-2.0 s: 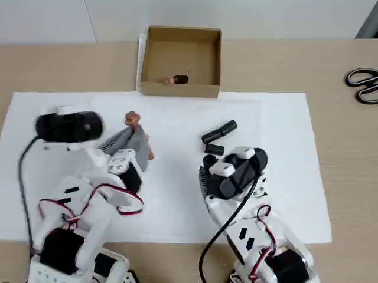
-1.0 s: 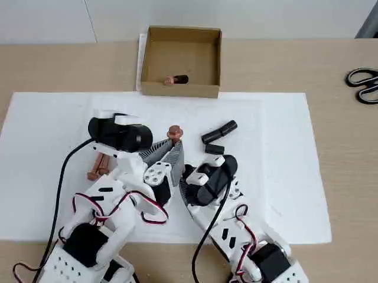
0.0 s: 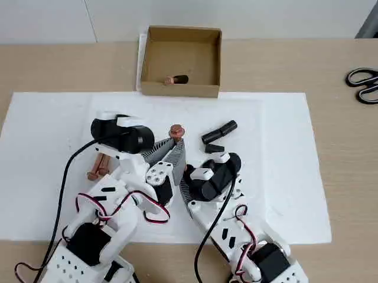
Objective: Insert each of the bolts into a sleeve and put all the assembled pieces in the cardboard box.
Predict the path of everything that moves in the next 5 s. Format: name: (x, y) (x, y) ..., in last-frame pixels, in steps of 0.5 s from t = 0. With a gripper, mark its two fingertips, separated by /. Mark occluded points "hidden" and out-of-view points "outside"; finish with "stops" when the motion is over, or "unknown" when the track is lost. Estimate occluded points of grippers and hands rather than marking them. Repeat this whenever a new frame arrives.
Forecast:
copper bolt: (177, 137) (178, 136) (178, 136) (179, 142) (179, 148) (186, 153) (194, 159) (201, 164) hidden hidden hidden
black sleeve: (188, 172) (187, 173) (187, 173) (187, 173) (187, 173) (191, 173) (196, 172) (201, 171) (225, 117) (244, 74) hidden
left gripper: (173, 139)/(182, 139) (174, 137)/(183, 139) (174, 137)/(184, 139) (175, 144)/(184, 145) (175, 150)/(184, 152) (158, 150)/(171, 153) (140, 150)/(158, 155) (123, 150)/(146, 157) (112, 153)/(133, 157) (103, 155)/(122, 157) (104, 157)/(124, 159)
right gripper: (181, 176)/(194, 171) (180, 177)/(193, 172) (180, 177)/(193, 172) (180, 178)/(193, 172) (180, 178)/(193, 173) (185, 176)/(198, 171) (190, 174)/(203, 170) (194, 172)/(207, 168) (218, 118)/(231, 115) (231, 74)/(245, 72) (208, 68)/(221, 66)

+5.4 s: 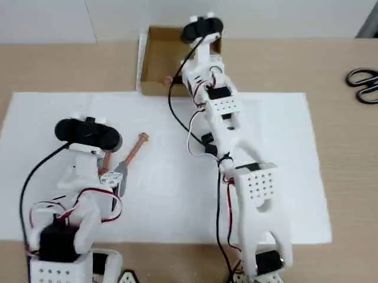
left gripper: (105, 158)/(125, 161) (104, 160)/(122, 162) (102, 162)/(120, 162) (100, 163)/(117, 163) (100, 164)/(117, 163) (100, 164)/(117, 164) stops
right gripper: (188, 64)/(203, 61) (219, 95)/(235, 94) (249, 126)/(268, 127) (279, 157)/(301, 160) (271, 175)/(303, 181) (262, 192)/(305, 201) stops

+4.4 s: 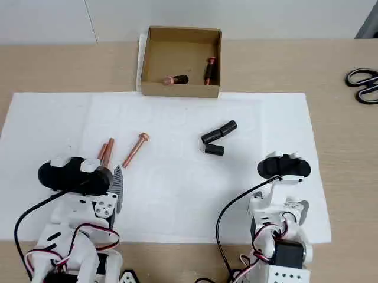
right gripper: (262, 192)/(305, 201) (262, 192)/(305, 201) (262, 192)/(305, 201) (262, 192)/(305, 201) (262, 192)/(305, 201) (262, 192)/(305, 201) (262, 192)/(305, 201) (262, 192)/(305, 201) (262, 192)/(305, 201) (262, 192)/(305, 201) (266, 187)/(313, 196)

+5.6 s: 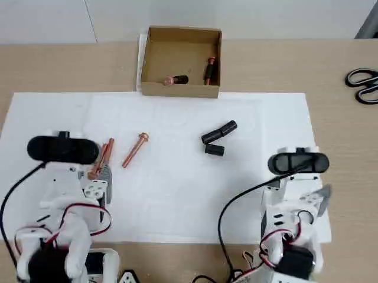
black sleeve: (229, 127) (229, 127) (229, 127) hidden hidden hidden hidden hidden hidden hidden (236, 147)
left gripper: (84, 162)/(107, 164) (83, 156)/(106, 158) (83, 157)/(106, 157) (83, 157)/(106, 157) (82, 157)/(106, 157) (82, 157)/(106, 157) (82, 157)/(106, 157) (82, 157)/(106, 157) (82, 154)/(106, 154) (83, 145)/(107, 146) (103, 133)/(124, 141)
right gripper: (275, 179)/(329, 185) (282, 157)/(346, 157) (241, 148)/(293, 125) (225, 143)/(251, 119) (214, 145)/(228, 120) (212, 147)/(224, 124) (213, 147)/(223, 129) (214, 148)/(221, 134) (218, 146)/(224, 135) (227, 140)/(232, 129) (241, 147)/(247, 137)

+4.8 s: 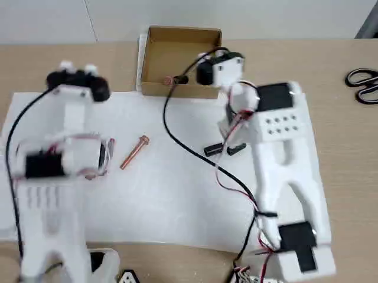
copper bolt: (135, 152) (135, 152) (135, 152) (136, 149) (138, 143) hidden (122, 84) (134, 91) (152, 101) (171, 112) (186, 120)
left gripper: (83, 140)/(108, 141) (117, 140)/(136, 149) (128, 144)/(144, 152) (131, 142)/(144, 149) (134, 140)/(144, 146) (128, 125)/(136, 130) (120, 98)/(128, 100) (128, 92)/(139, 93) (147, 101)/(158, 102) (166, 110)/(178, 111) (181, 117)/(193, 118)
right gripper: (232, 136)/(237, 125) (246, 149)/(253, 139) (249, 150)/(256, 140) (249, 150)/(256, 140) (249, 150)/(256, 140) (249, 143)/(258, 135) (260, 142)/(273, 136) (255, 149)/(270, 144) (235, 157)/(250, 152) (215, 165)/(229, 160) (209, 168)/(222, 162)

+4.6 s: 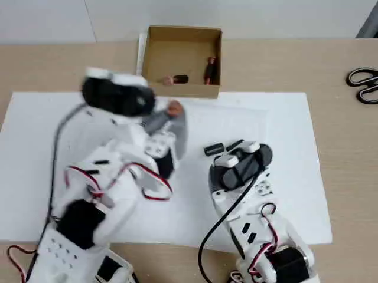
copper bolt: (175, 114) (189, 121) (201, 128) (203, 130) (205, 137) (206, 150) (207, 160) (210, 164) hidden (211, 37) (199, 48)
black sleeve: (218, 163) (215, 164) (212, 166) (210, 170) (210, 171) (209, 170) (207, 168) (210, 170) (231, 149) (216, 61) (198, 50)
left gripper: (170, 112)/(182, 113) (184, 118)/(196, 119) (195, 123)/(208, 125) (197, 125)/(210, 127) (199, 133)/(212, 135) (199, 146)/(213, 152) (200, 156)/(217, 169) (178, 141)/(213, 160) (68, 146)/(110, 145) (48, 159)/(92, 153) (49, 162)/(93, 158)
right gripper: (211, 167)/(225, 162) (208, 168)/(222, 163) (204, 170)/(218, 165) (202, 175)/(216, 169) (203, 176)/(217, 170) (202, 175)/(216, 169) (202, 173)/(215, 167) (203, 175)/(216, 169) (223, 150)/(237, 147) (209, 63)/(222, 60) (192, 54)/(206, 51)

